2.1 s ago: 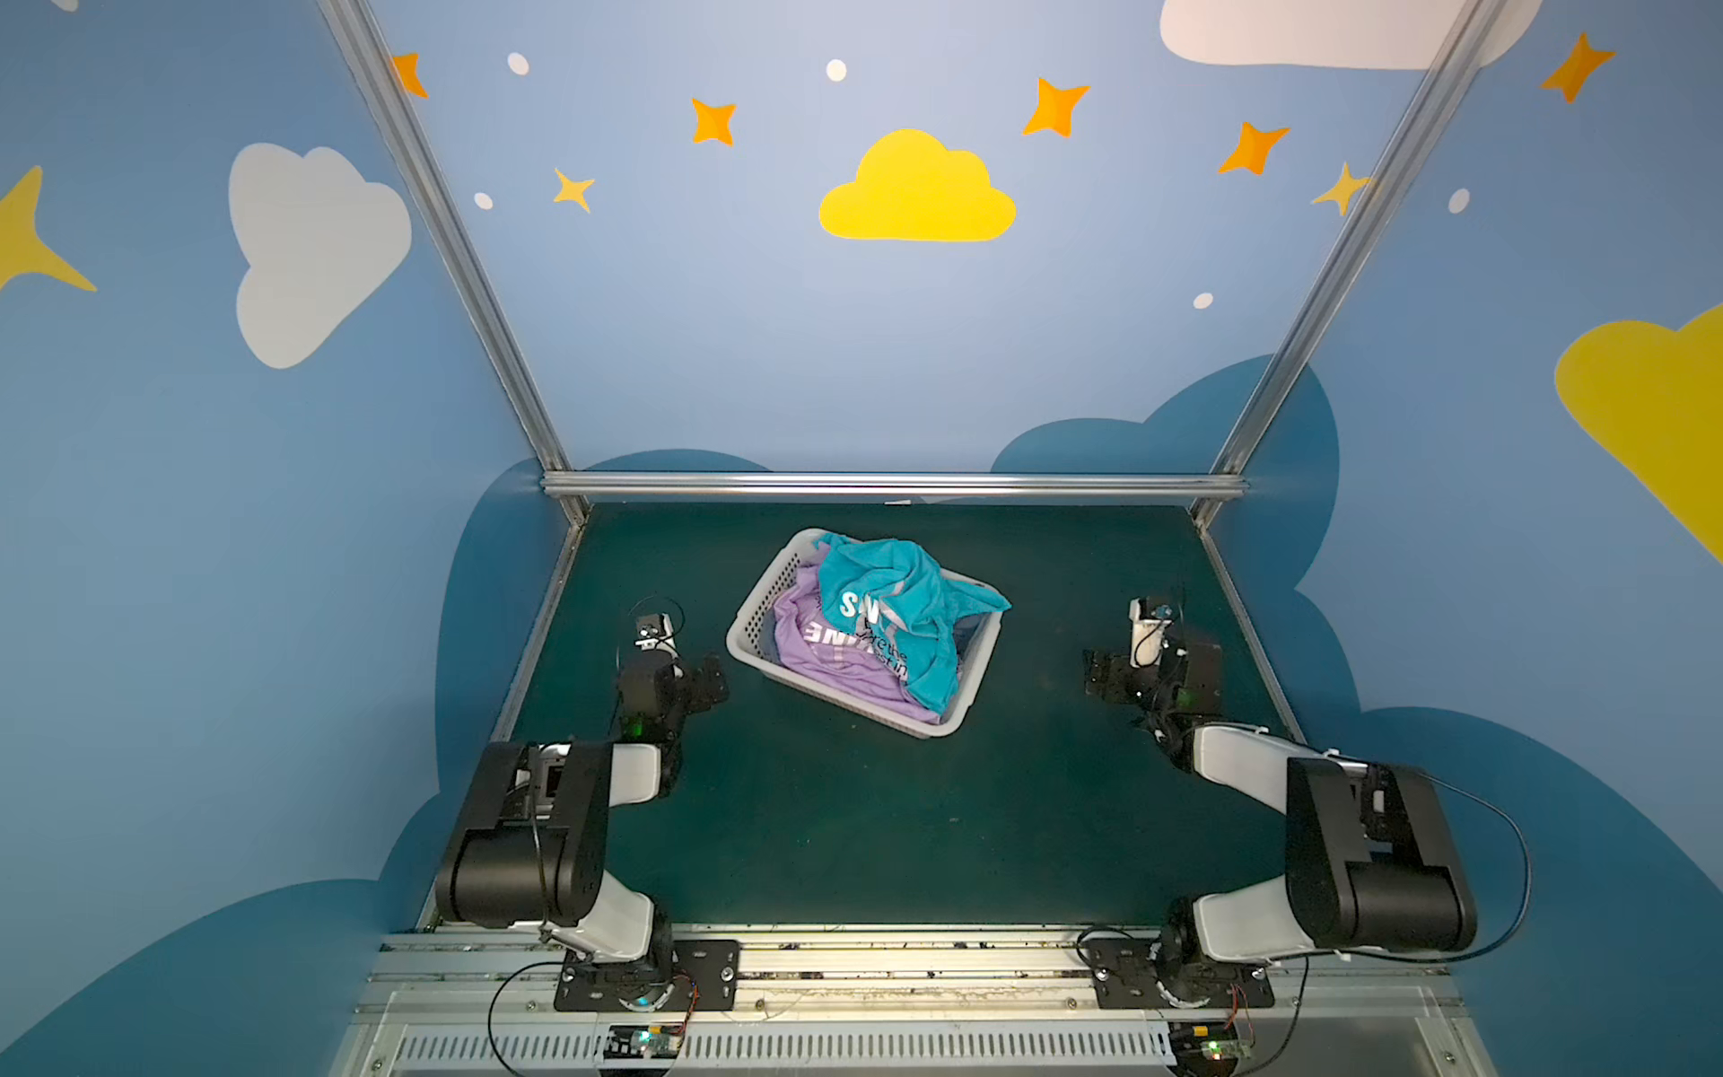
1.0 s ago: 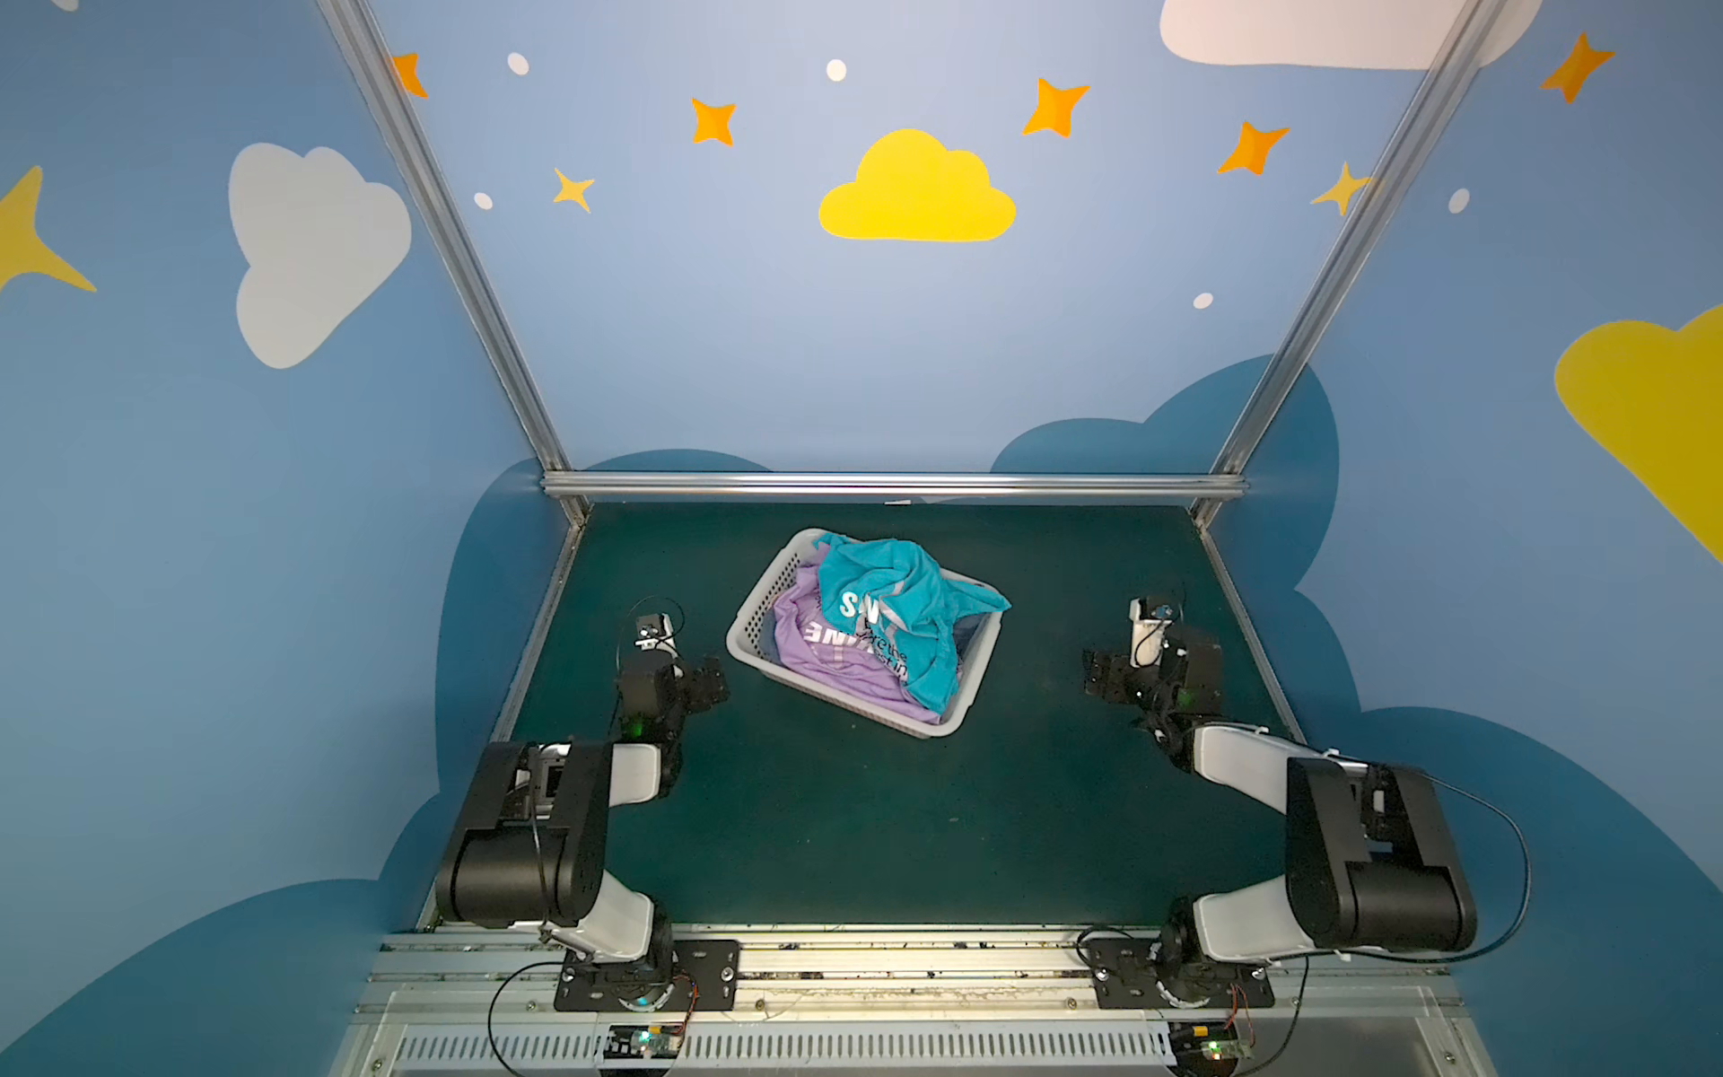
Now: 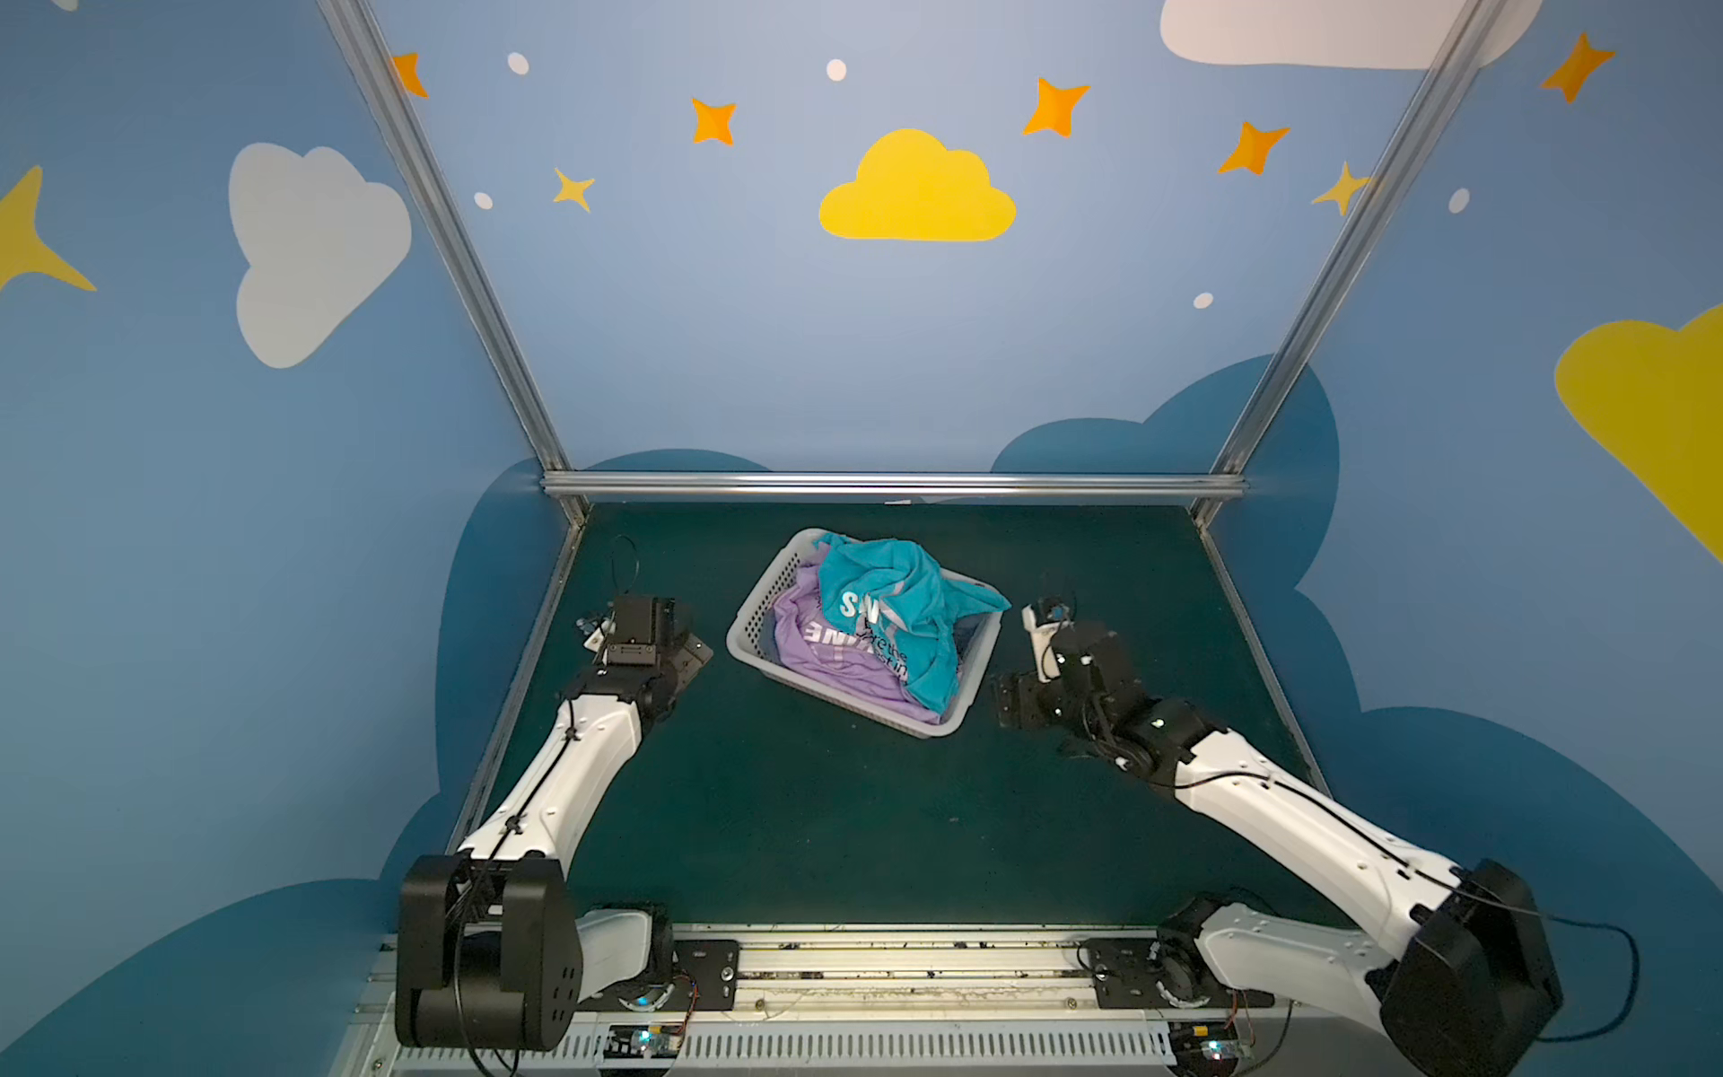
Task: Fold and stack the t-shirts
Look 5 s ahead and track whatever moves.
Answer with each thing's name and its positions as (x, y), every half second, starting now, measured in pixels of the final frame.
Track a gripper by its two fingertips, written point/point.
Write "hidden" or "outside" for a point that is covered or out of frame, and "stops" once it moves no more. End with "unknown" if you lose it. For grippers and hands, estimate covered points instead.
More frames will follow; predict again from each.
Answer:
white laundry basket with clothes: (867, 635) (909, 631) (979, 655) (1020, 711) (1020, 711) (1020, 711) (1020, 711) (1020, 711) (1020, 711) (1053, 678) (1116, 618)
teal printed t-shirt: (905, 606) (943, 599) (1014, 625) (1045, 701) (1049, 707) (1035, 686) (805, 593) (736, 710) stops
left gripper: (708, 657)/(689, 635) (778, 644)/(770, 629) (850, 624)/(845, 613) (885, 613)/(879, 600) (803, 636)/(793, 609) (731, 696)/(711, 653) (692, 733)/(668, 687) (724, 725)/(700, 687) (756, 709)/(726, 679) (769, 710)/(738, 684) (781, 700)/(749, 675)
right gripper: (1002, 716)/(1010, 681) (961, 735)/(956, 700) (935, 742)/(923, 704) (922, 741)/(910, 701) (1008, 705)/(1006, 664) (983, 595)/(983, 580) (789, 522)/(786, 508) (871, 655)/(861, 619) (928, 730)/(916, 698) (958, 688)/(951, 673) (1026, 612)/(1022, 599)

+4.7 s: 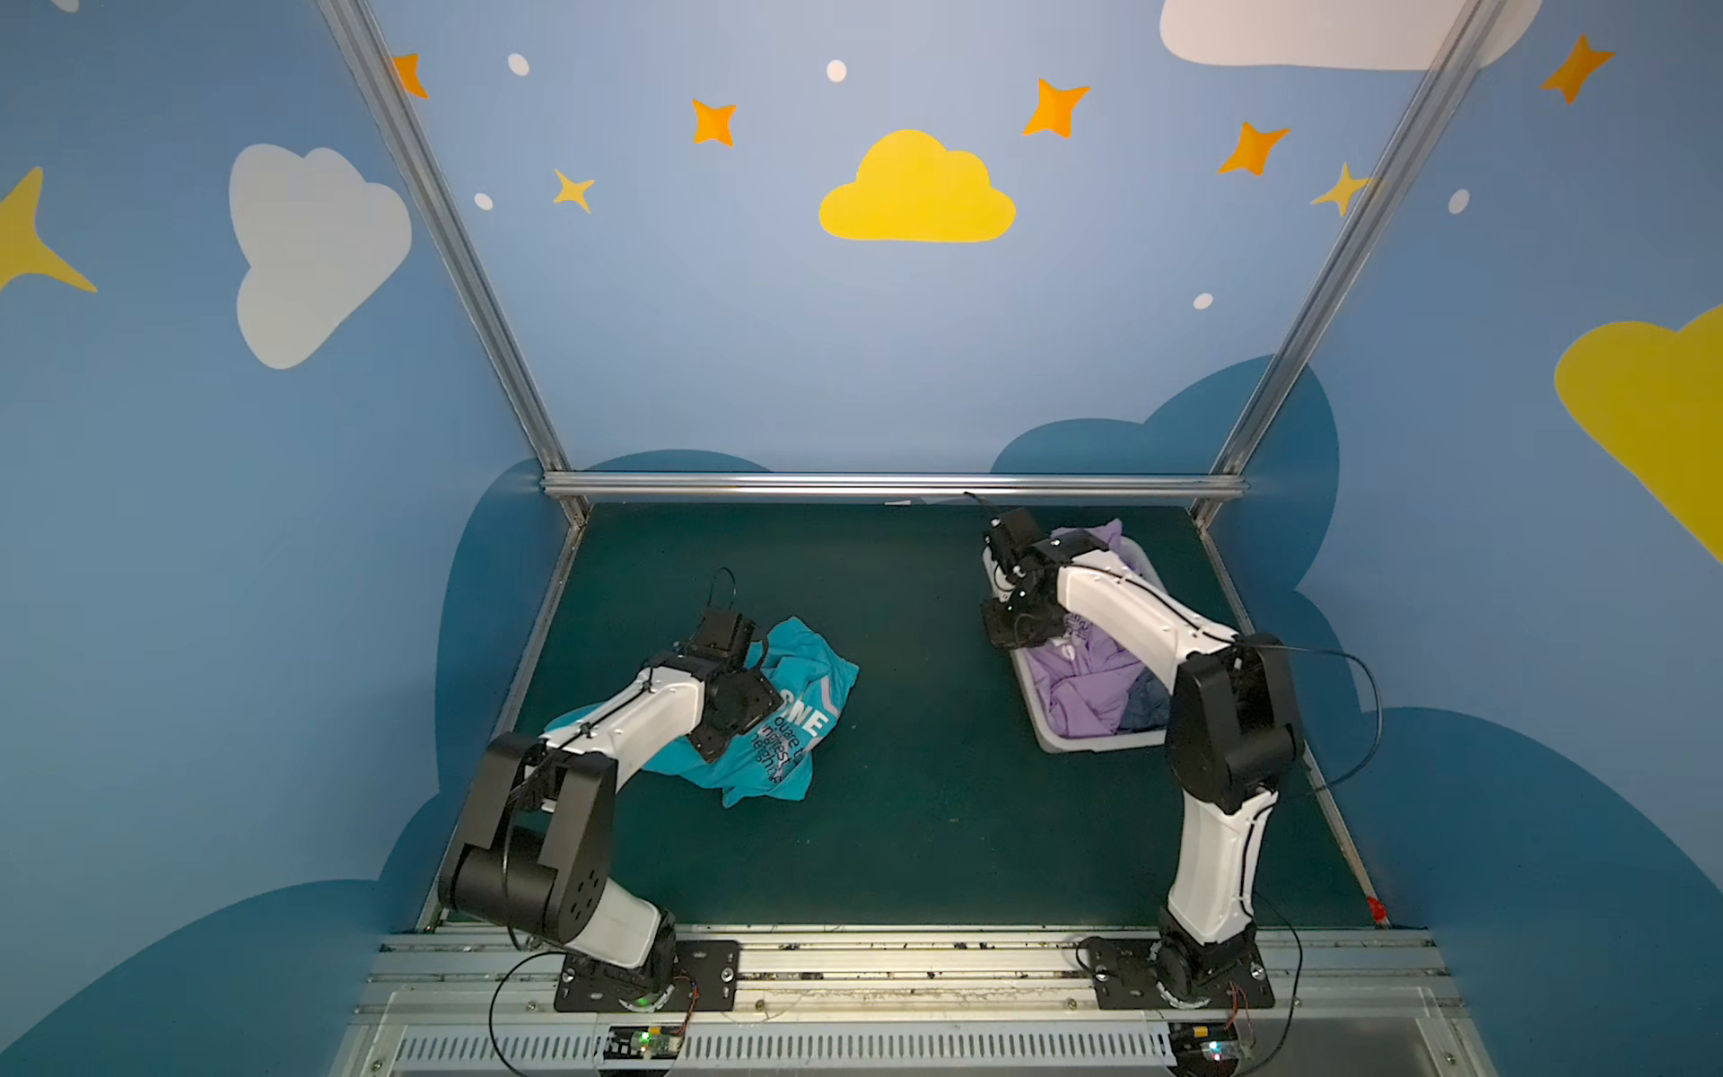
white laundry basket with clothes: (1090, 641) (1139, 598) (1181, 580) (1191, 575) stops
teal printed t-shirt: (732, 719) (732, 719) (732, 719) (738, 718) (745, 717) (751, 716) (827, 708) (810, 703) (789, 732) (791, 740) (792, 746)
left gripper: (778, 705)/(746, 681) (783, 695)/(751, 670) (786, 697)/(753, 673) (793, 705)/(765, 684) (801, 714)/(780, 697) (808, 727)/(800, 719) (883, 649)/(878, 641) (770, 689)/(764, 676) (770, 727)/(757, 708) (843, 696)/(818, 681) (859, 695)/(841, 687)
right gripper: (1004, 635)/(999, 622) (1044, 592)/(1042, 579) (1085, 572)/(1082, 559) (1071, 597)/(1068, 576) (1043, 633)/(1040, 603) (1012, 692)/(1010, 652) (1002, 700)/(996, 662) (929, 703)/(926, 668) (848, 711)/(843, 676) (904, 719)/(902, 685) (907, 722)/(908, 689)

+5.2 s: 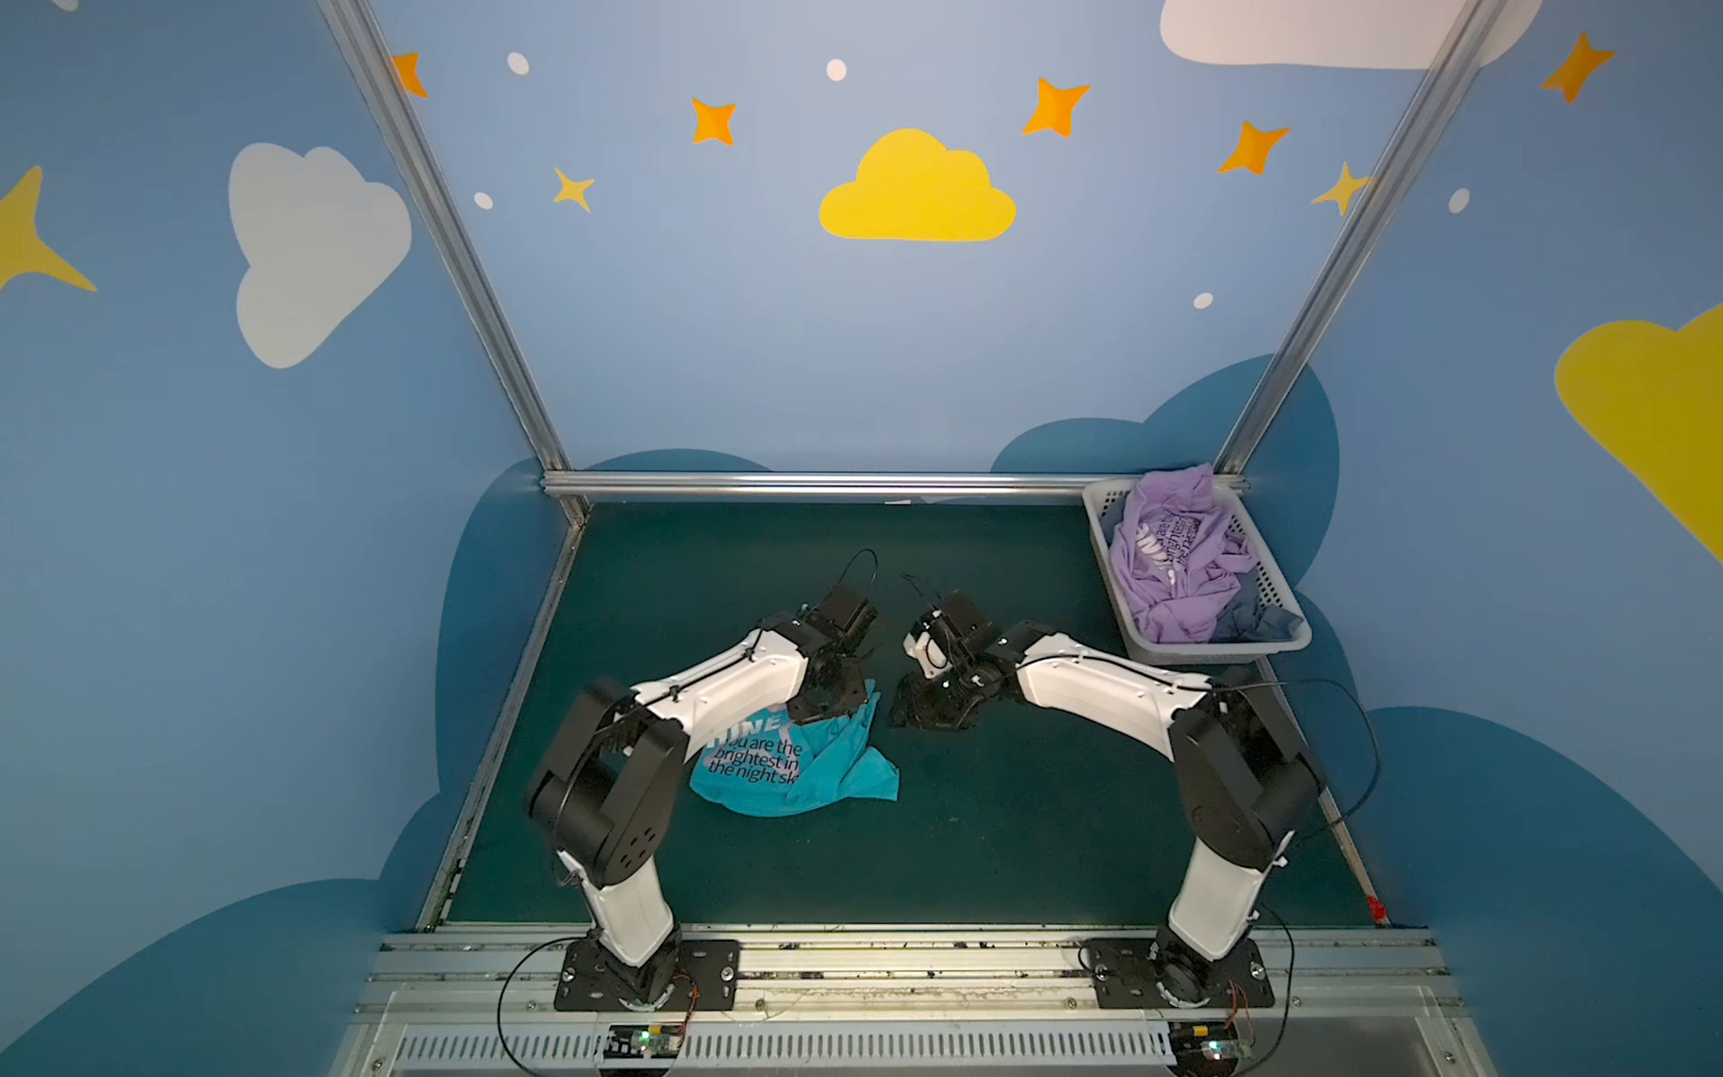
teal printed t-shirt: (792, 749) (789, 743) (779, 732) (773, 743) (773, 743) (773, 743) (788, 730) (835, 713) (885, 698) (896, 705) (896, 705)
left gripper: (851, 703)/(840, 697) (816, 703)/(808, 695) (739, 698)/(731, 690) (713, 760)/(705, 752) (711, 775)/(703, 767) (713, 775)/(705, 767) (718, 758)/(710, 750) (750, 750)/(739, 737) (789, 744)/(774, 725) (832, 727)/(805, 714) (850, 722)/(837, 714)
right gripper: (894, 722)/(896, 689) (848, 708)/(851, 697) (910, 654)/(912, 641) (943, 681)/(943, 652) (860, 712)/(863, 685) (866, 702)/(868, 689) (867, 638)/(870, 629) (956, 636)/(957, 627) (1054, 655)/(1054, 644) (1066, 679)/(1066, 668) (1069, 678)/(1069, 667)

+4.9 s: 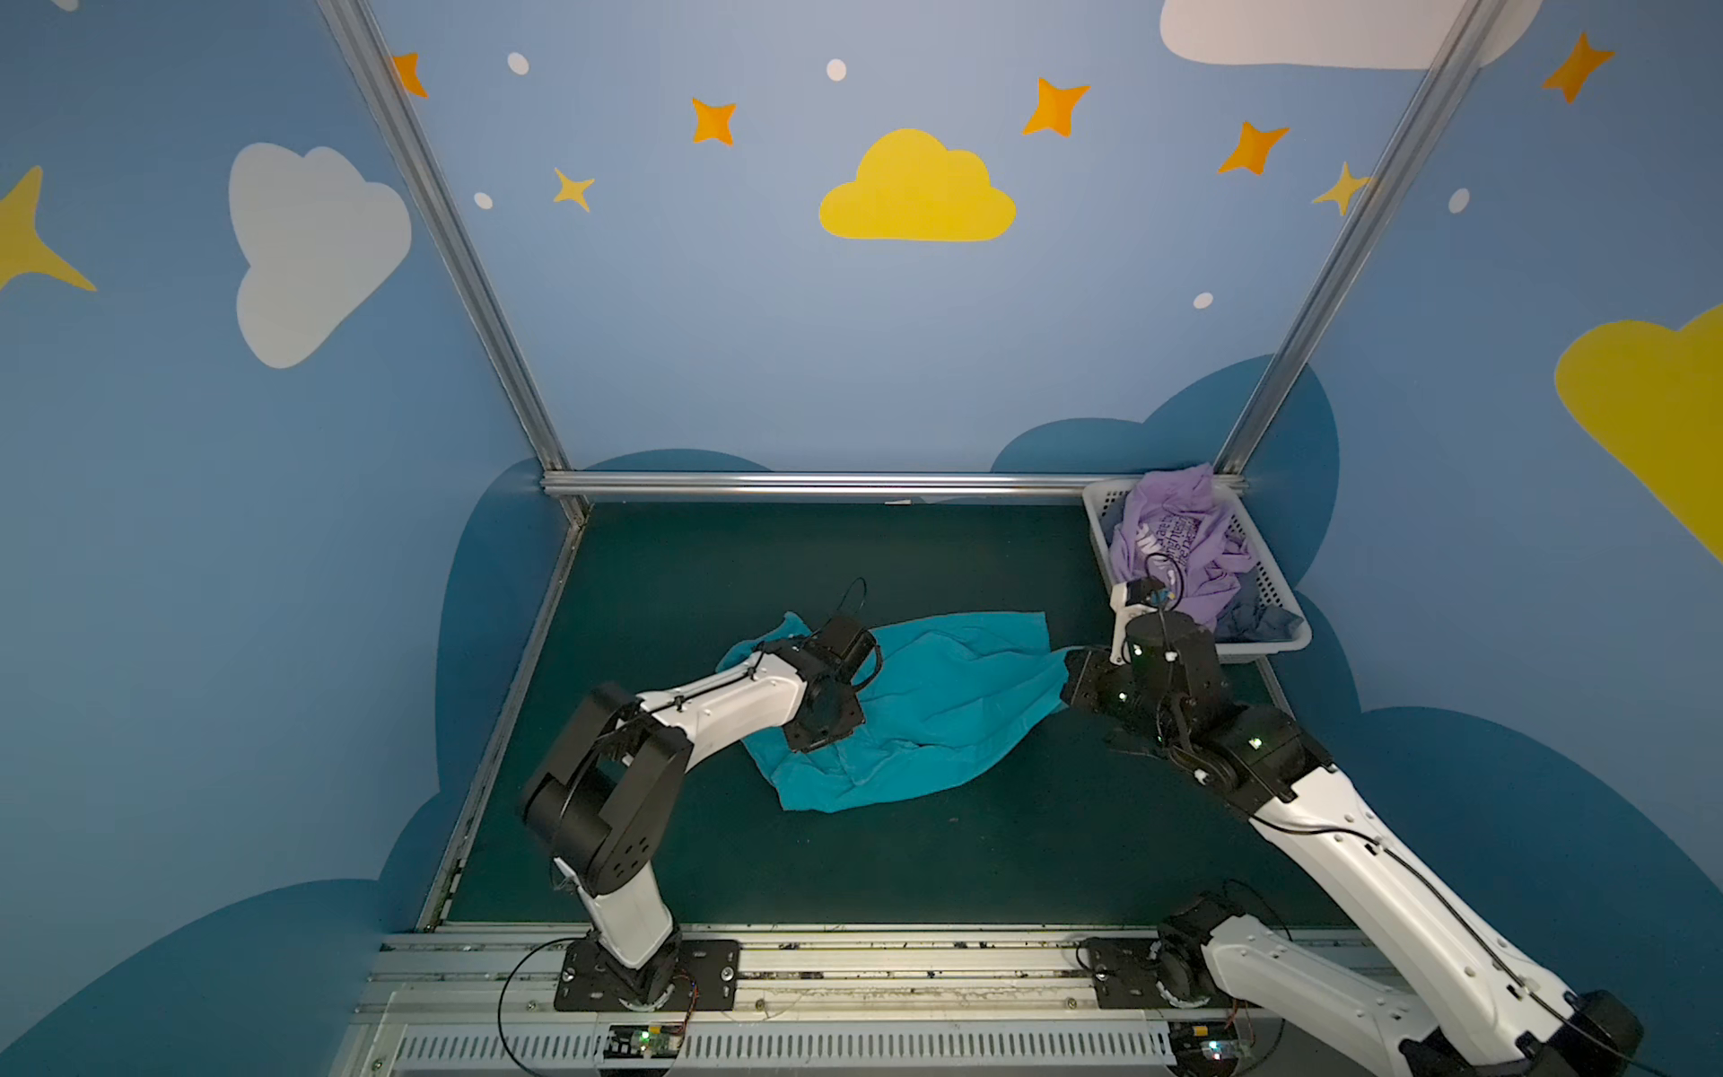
teal printed t-shirt: (896, 705) (894, 689) (882, 608) (829, 636) (831, 675) (871, 687) (875, 678) (878, 670) (878, 670) (875, 675) (875, 714)
left gripper: (848, 730)/(835, 722) (823, 662)/(812, 655) (643, 550)/(635, 540) (638, 471)/(630, 460) (700, 469)/(692, 460) (759, 499)/(748, 492) (759, 472)/(742, 463) (766, 498)/(744, 487) (772, 647)/(746, 641) (755, 753)/(743, 747) (757, 732)/(740, 721)
right gripper: (1069, 679)/(1069, 668) (1068, 648)/(1068, 637) (1050, 520)/(1052, 510) (1057, 503)/(1060, 493) (1042, 536)/(1045, 525) (1020, 560)/(1023, 546) (1025, 530)/(1027, 511) (1009, 535)/(1009, 508) (896, 674)/(886, 648) (891, 759)/(883, 742) (874, 754)/(861, 728)

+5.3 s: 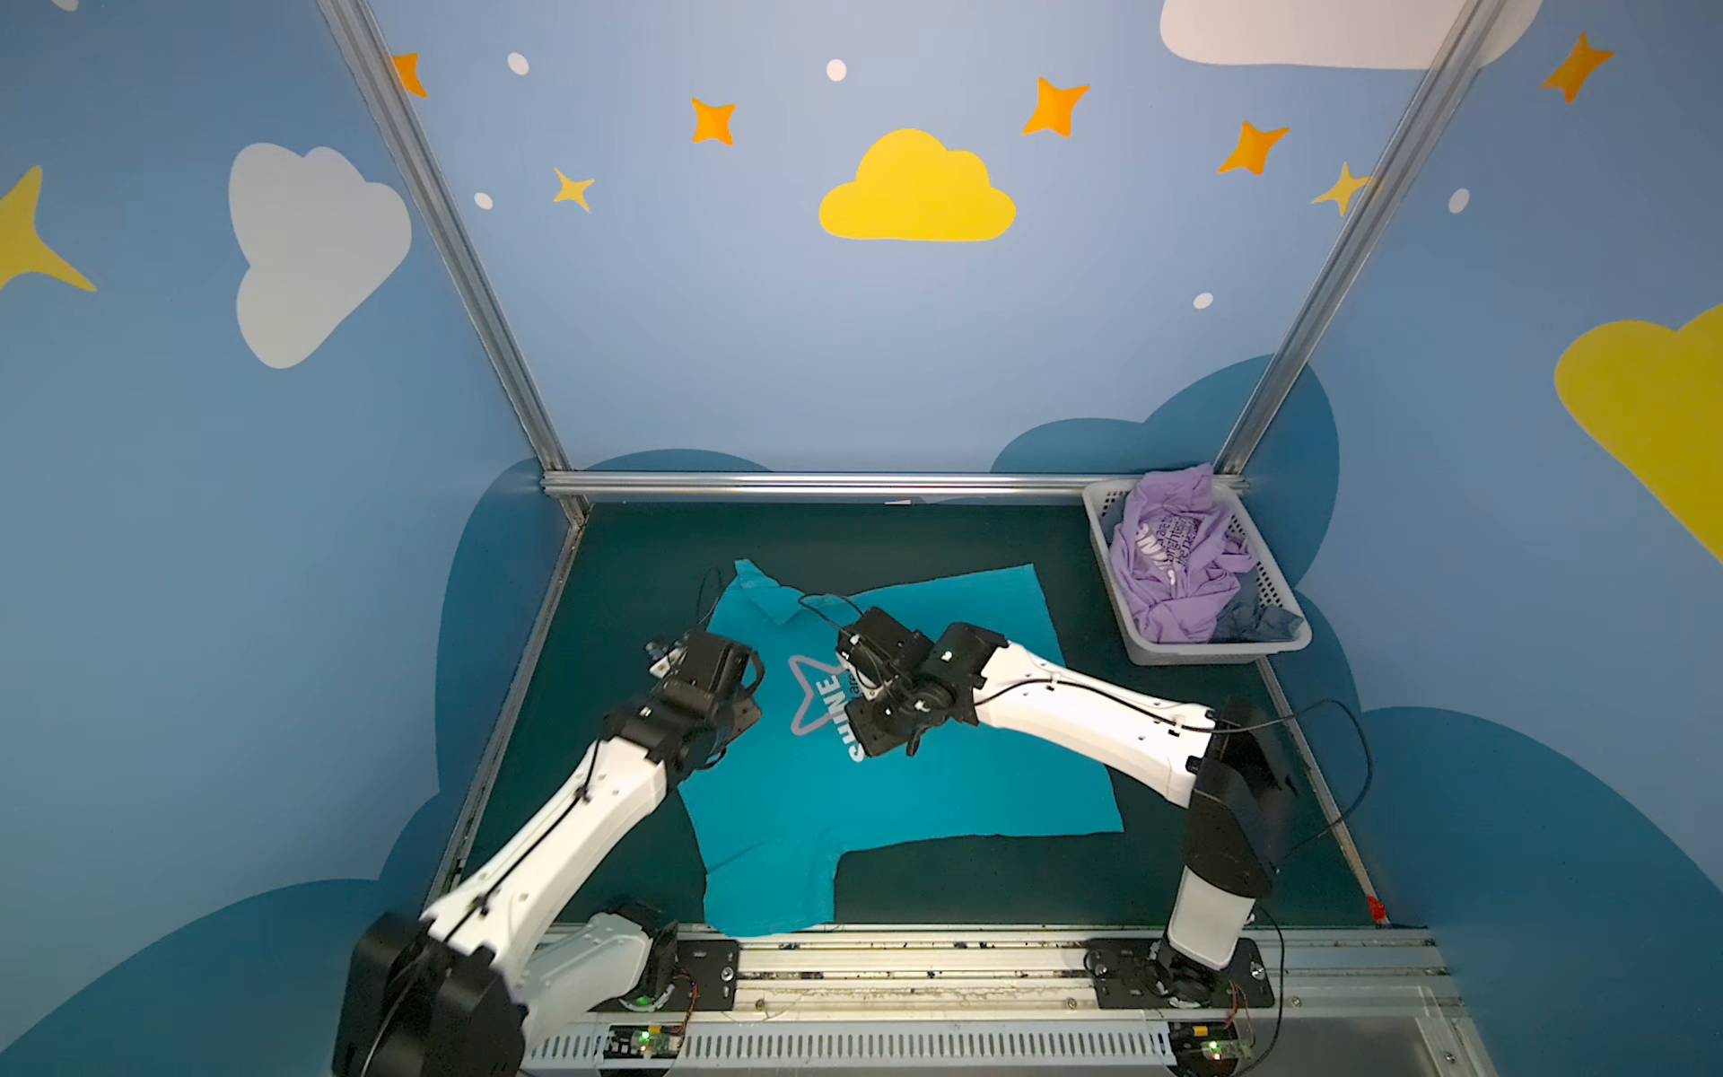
teal printed t-shirt: (875, 735) (875, 735) (875, 735) (870, 712) (861, 678) (860, 678) (865, 687) stops
left gripper: (759, 716)/(738, 703) (801, 636)/(776, 626) (807, 604)/(786, 600) (809, 563)/(798, 561) (808, 523)/(798, 521) (790, 562)/(778, 559) (772, 639)/(753, 634) (758, 699)/(733, 692) (791, 634)/(764, 627) (823, 570)/(801, 566) (843, 542)/(829, 539)
right gripper: (864, 749)/(848, 716) (882, 767)/(870, 733) (906, 782)/(898, 750) (914, 775)/(908, 743) (922, 769)/(916, 737) (941, 763)/(935, 730) (973, 794)/(968, 761) (1010, 823)/(1004, 790) (1023, 809)/(1019, 774) (1014, 788)/(1010, 754) (1011, 779)/(1007, 746)

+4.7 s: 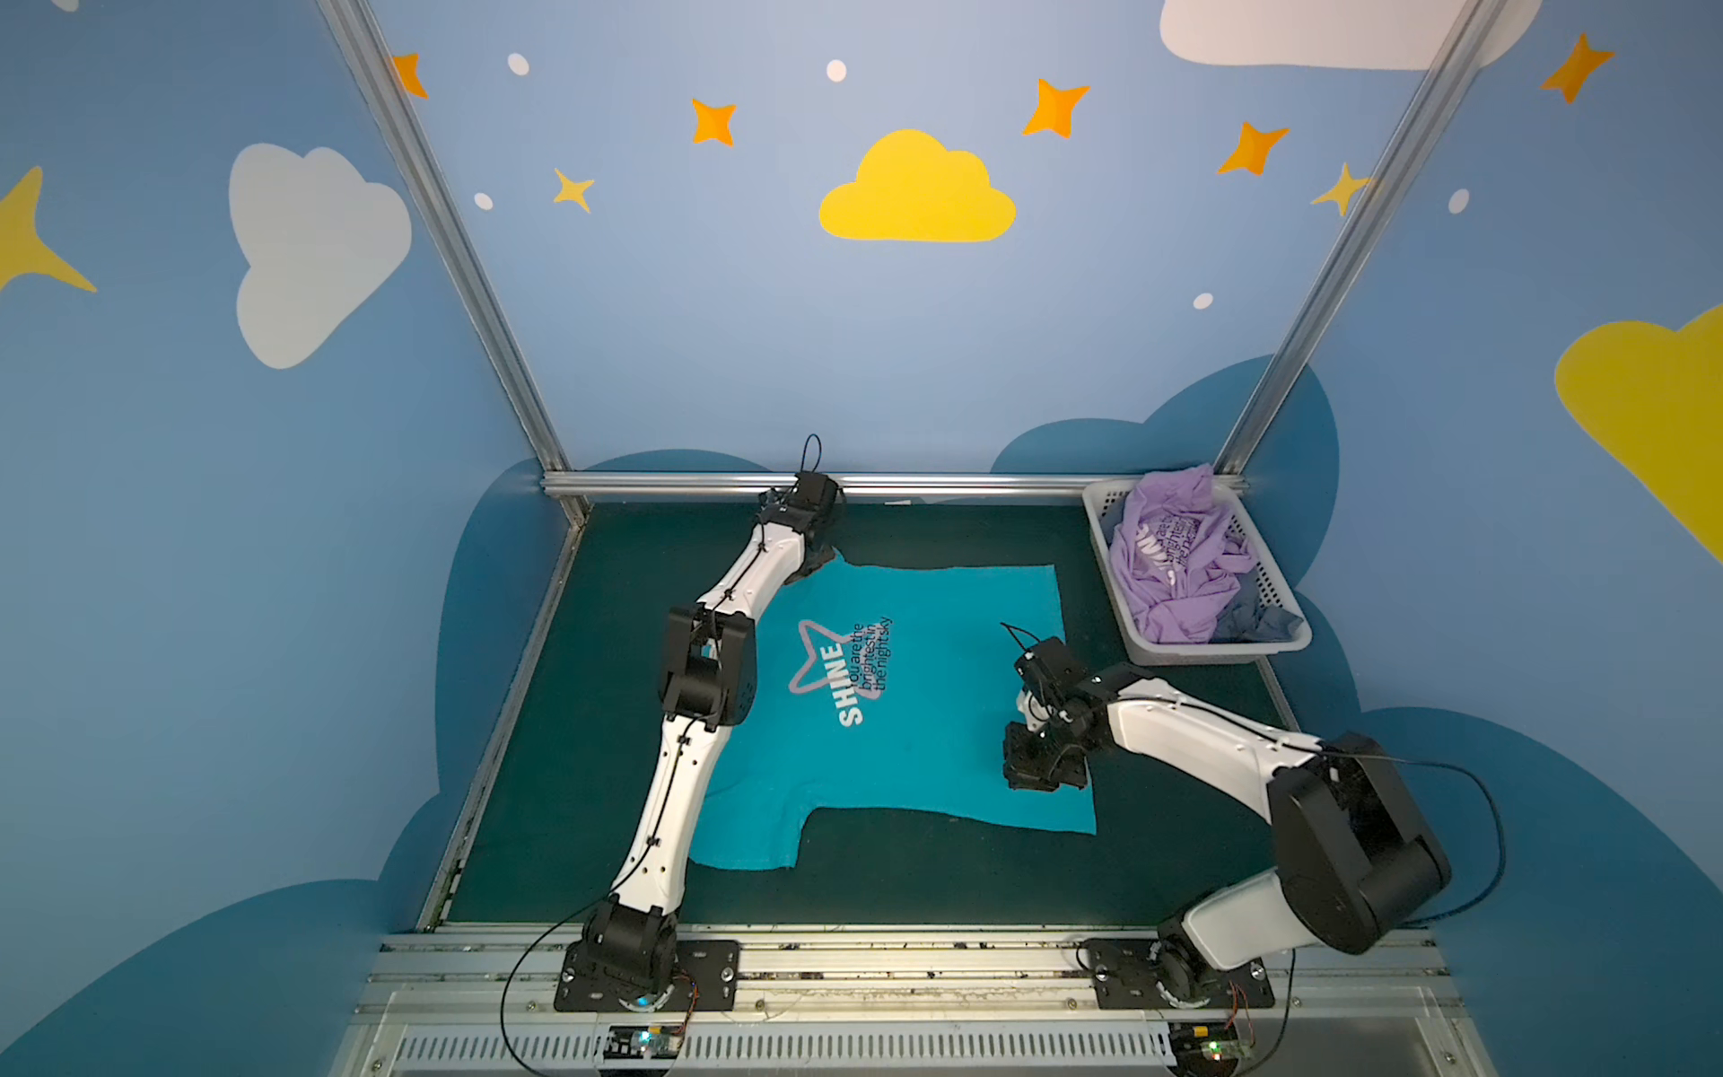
left gripper: (832, 555)/(813, 552) (851, 533)/(840, 530) (804, 603)/(779, 595) (749, 670)/(724, 662) (720, 713)/(697, 703) (708, 740)/(686, 727) (712, 758)/(688, 746) (712, 751)/(691, 743) (708, 744)/(688, 735) (725, 685)/(704, 677) (773, 547)/(748, 544)
right gripper: (1012, 784)/(1007, 751) (1010, 775)/(1007, 743) (996, 787)/(991, 754) (998, 800)/(992, 767) (995, 799)/(990, 765) (988, 792)/(983, 757) (984, 786)/(979, 751) (982, 777)/(977, 742) (979, 759)/(975, 724) (990, 705)/(989, 673) (1020, 595)/(1026, 571)

